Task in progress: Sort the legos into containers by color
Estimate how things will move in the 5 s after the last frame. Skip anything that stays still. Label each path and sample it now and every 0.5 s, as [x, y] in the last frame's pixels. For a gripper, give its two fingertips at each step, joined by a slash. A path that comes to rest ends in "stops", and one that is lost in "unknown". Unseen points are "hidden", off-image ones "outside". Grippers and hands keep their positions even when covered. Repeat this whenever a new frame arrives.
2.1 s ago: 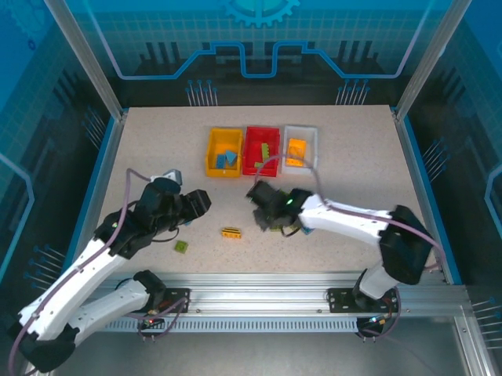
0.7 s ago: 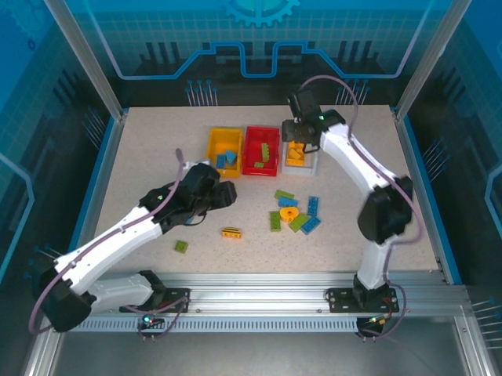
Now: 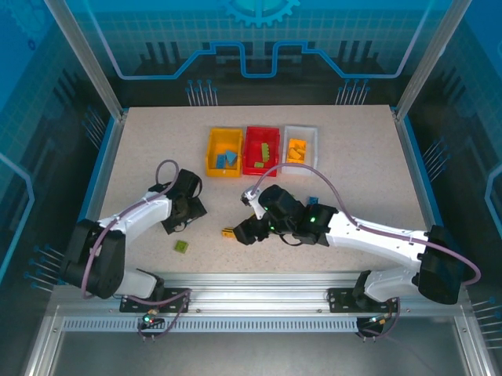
small blue brick: hidden [187, 219] hidden hidden hidden hidden hidden [224, 146] stops
long green brick: hidden hidden hidden [275, 221] [275, 221] [275, 221] [275, 221] [275, 221] hidden hidden [254, 157]
robot's left gripper: [175, 225]/[196, 213] [182, 220]/[196, 213] [193, 209]/[202, 205] [226, 144]/[235, 141] [220, 140]/[229, 138] [218, 146]/[233, 141] [217, 149]/[235, 144] [215, 193]/[232, 190] [208, 188]/[224, 185] [213, 178]/[230, 175] [207, 183]/[225, 178]
robot's right gripper: [236, 230]/[251, 217] [235, 229]/[250, 217] [239, 224]/[255, 214] [271, 199]/[289, 196] [273, 197]/[291, 195] [279, 205]/[297, 204] [274, 228]/[292, 228] [269, 224]/[283, 224] [267, 208]/[272, 208] [256, 147]/[261, 148] [251, 150]/[264, 152]

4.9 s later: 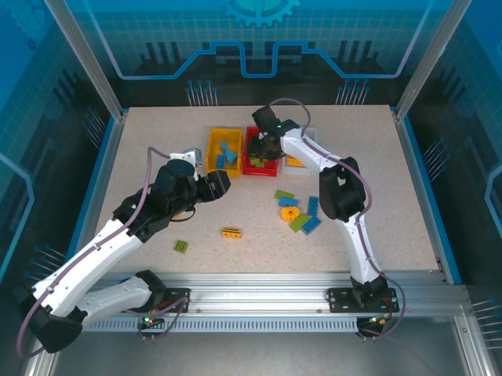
small orange brick: [174, 212] hidden hidden hidden hidden hidden hidden [268, 136] [284, 141] [299, 146] [299, 146]
robot's left gripper: [209, 181]/[226, 177] [197, 193]/[216, 187] [168, 211]/[185, 201] [143, 225]/[157, 211] [140, 226]/[155, 212] [140, 225]/[155, 212] [147, 220]/[162, 207] [223, 192]/[240, 186] [260, 188]/[277, 186] [261, 191]/[279, 190] [279, 193]/[299, 196]
robot's right gripper: [251, 153]/[263, 155] [256, 140]/[271, 140] [218, 208]/[232, 196] [184, 228]/[196, 210] [172, 220]/[183, 203] [171, 216]/[178, 205] [184, 209]/[189, 203] [281, 143]/[290, 143] [299, 143]/[306, 145] [293, 141]/[308, 144] [315, 144]/[332, 148]

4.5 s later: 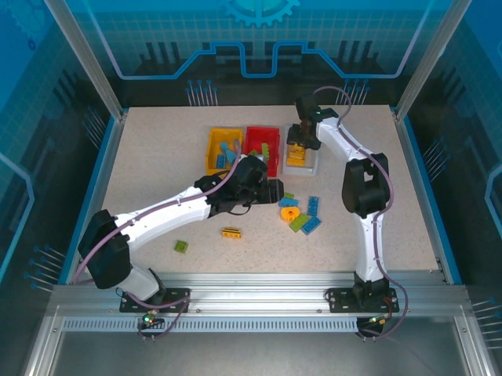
long blue brick: [313, 206] [313, 206] [313, 206] [312, 206] hidden hidden hidden hidden [233, 147] stops
robot's left gripper: [261, 191]/[279, 190] [280, 193]/[300, 195] [302, 191]/[321, 196] [302, 199]/[317, 204] [305, 198]/[314, 201] [231, 135]/[241, 135] [220, 141]/[230, 140] [220, 142]/[234, 141] [170, 148]/[189, 140] [135, 194]/[151, 182] [134, 200]/[150, 188]
robot's right gripper: [293, 141]/[308, 144] [316, 145]/[333, 149] [352, 196]/[371, 201] [350, 206]/[369, 211] [345, 208]/[363, 212] [285, 210]/[301, 205] [233, 193]/[248, 187] [230, 195]/[246, 188] [198, 243]/[211, 226] [182, 253]/[194, 232] [178, 253]/[187, 236]

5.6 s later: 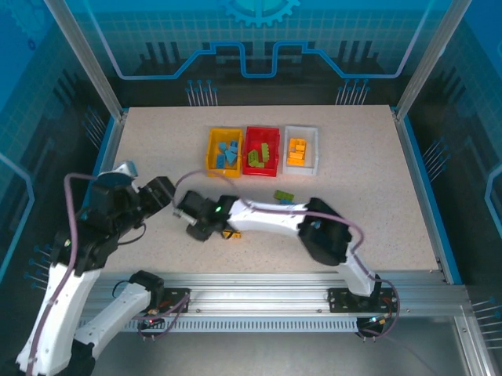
orange brick with black stripes: [231, 233] [231, 233] [231, 233] [231, 233] [231, 233] [231, 233] hidden [274, 166] [289, 158] [305, 150] [306, 151]
robot's left gripper: [154, 194]/[170, 183] [220, 184]/[236, 178] [237, 183]/[254, 180] [235, 191]/[251, 188] [202, 203]/[220, 198] [178, 221]/[194, 213] [176, 222]/[192, 215] [200, 213]/[216, 207] [249, 186]/[265, 183] [262, 192]/[278, 190] [269, 201]/[287, 202]
robot's right gripper: [195, 230]/[200, 223] [254, 146]/[262, 144] [254, 147]/[264, 147] [250, 140]/[263, 139] [240, 190]/[256, 179] [230, 235]/[241, 216] [228, 235]/[232, 227] [254, 192]/[259, 188] [303, 141]/[309, 141] [303, 142]/[313, 140] [298, 134]/[313, 132]

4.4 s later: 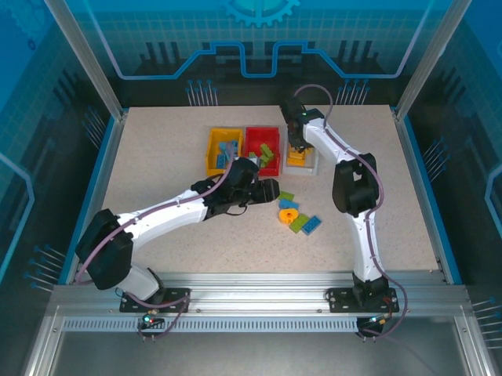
long blue brick: [311, 226] [311, 226] [311, 226] [311, 226] [311, 226] hidden hidden hidden hidden [220, 154] [219, 154]
robot's left gripper: [260, 192]/[276, 189] [270, 199]/[287, 200] [275, 211]/[293, 217] [276, 222]/[294, 231] [303, 208]/[319, 221] [309, 213]/[321, 227] [312, 218]/[318, 225] [276, 164]/[284, 167] [214, 142]/[222, 142] [214, 143]/[228, 142] [224, 131]/[244, 129]
robot's right gripper: [304, 143]/[312, 142] [298, 140]/[313, 137] [315, 150]/[334, 150] [326, 214]/[345, 216] [349, 205]/[369, 212] [365, 206]/[386, 215] [361, 208]/[382, 216] [333, 201]/[352, 203] [285, 199]/[304, 197] [269, 193]/[288, 189] [275, 215]/[300, 211]

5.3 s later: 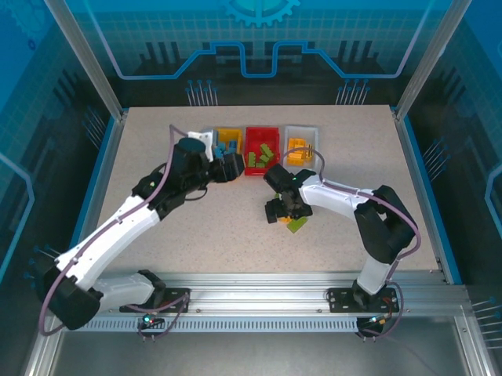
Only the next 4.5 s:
round orange piece: [287, 214] [287, 215] [289, 208] hidden [299, 159] stops
robot's left gripper: [222, 161]/[241, 159] [214, 190]/[233, 188] [218, 196]/[236, 195] [244, 192]/[262, 193] [254, 196]/[272, 197] [253, 199]/[272, 201] [258, 201]/[278, 206] [274, 201]/[301, 207] [271, 202]/[294, 206] [273, 200]/[288, 202]
robot's right gripper: [275, 218]/[298, 213] [277, 217]/[296, 212] [281, 209]/[297, 206] [298, 160]/[315, 161] [292, 153]/[308, 153] [290, 150]/[311, 150] [305, 155]/[329, 157] [321, 197]/[345, 200] [323, 200]/[347, 204] [323, 200]/[347, 204]

